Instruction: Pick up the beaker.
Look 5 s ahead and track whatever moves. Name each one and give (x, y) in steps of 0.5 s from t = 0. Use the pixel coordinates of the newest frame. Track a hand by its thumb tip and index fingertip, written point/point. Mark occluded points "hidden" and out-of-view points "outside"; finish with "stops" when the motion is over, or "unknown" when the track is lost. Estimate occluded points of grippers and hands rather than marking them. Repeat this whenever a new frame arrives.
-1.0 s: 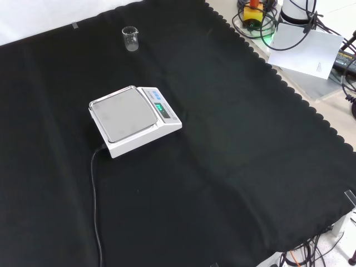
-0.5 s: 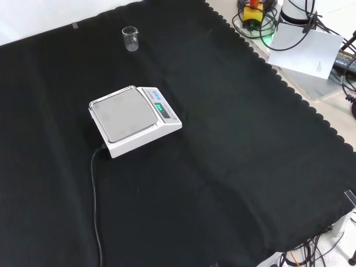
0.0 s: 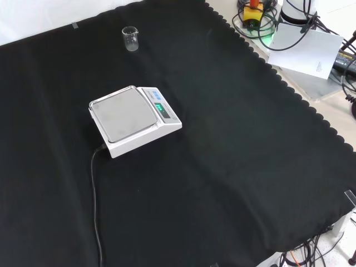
white and black five-fingered robot hand: outside outside outside outside outside outside (124, 12)/(102, 8) (121, 24)/(100, 20) (127, 30)/(102, 26) (132, 36)/(109, 34) (137, 41)/(115, 40)

